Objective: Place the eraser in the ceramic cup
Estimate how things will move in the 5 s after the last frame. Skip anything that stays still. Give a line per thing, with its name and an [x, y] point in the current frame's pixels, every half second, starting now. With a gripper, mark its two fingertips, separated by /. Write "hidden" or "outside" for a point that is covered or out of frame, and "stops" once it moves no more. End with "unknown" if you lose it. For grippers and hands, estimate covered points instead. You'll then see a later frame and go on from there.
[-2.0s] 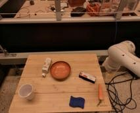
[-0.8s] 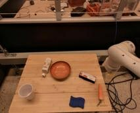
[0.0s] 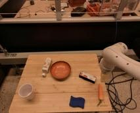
robot's right gripper: [102, 82]/[99, 66] [99, 82]/[97, 67] [96, 81]/[94, 66] [92, 82]/[90, 68] [90, 82]/[88, 69] [89, 83]/[87, 70] [89, 83]/[87, 70] [89, 84]/[87, 71] [88, 84]/[86, 71] [87, 83]/[86, 71] [87, 83]/[85, 71]

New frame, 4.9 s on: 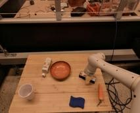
black and white eraser: [87, 77] [87, 78] [88, 78] [88, 76] [88, 74] [88, 71] [86, 68] [84, 66] [82, 65] [78, 64] [71, 64]
robot's right gripper: [87, 83]/[85, 71] [86, 82]/[85, 72] [85, 80]/[85, 74] [85, 75]/[85, 74] [86, 73]/[85, 72] [85, 71]/[84, 70] [84, 68]/[83, 68] [82, 67]/[82, 66] [79, 65]/[78, 64] [75, 64]/[74, 64] [70, 64]/[70, 64]

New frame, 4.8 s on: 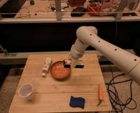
black and white eraser: [74, 64] [67, 64] [62, 64] [56, 65] [51, 67] [44, 69] [38, 72] [33, 75] [29, 78] [27, 81] [24, 84]
robot's right gripper: [71, 64]/[71, 64] [65, 65]/[65, 64] [59, 65]/[59, 64] [53, 66]/[53, 65] [47, 68]/[46, 67] [41, 70]/[40, 69] [36, 73]/[36, 72] [30, 76]/[30, 76] [25, 80]/[25, 79] [23, 82]/[23, 82] [22, 85]/[21, 84]

